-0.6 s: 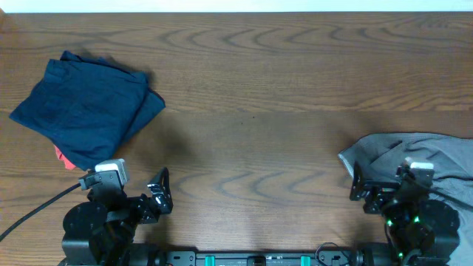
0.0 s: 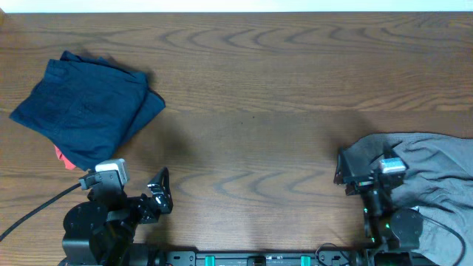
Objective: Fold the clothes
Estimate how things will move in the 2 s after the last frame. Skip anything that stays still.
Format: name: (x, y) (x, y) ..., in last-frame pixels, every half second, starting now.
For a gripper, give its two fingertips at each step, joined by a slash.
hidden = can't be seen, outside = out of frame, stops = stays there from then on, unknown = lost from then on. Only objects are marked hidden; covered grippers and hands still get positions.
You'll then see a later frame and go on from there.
robot's left gripper: (128, 171)/(168, 169) (128, 171)/(168, 169) (127, 171)/(168, 169) (128, 178)/(166, 173) (130, 154)/(167, 151)

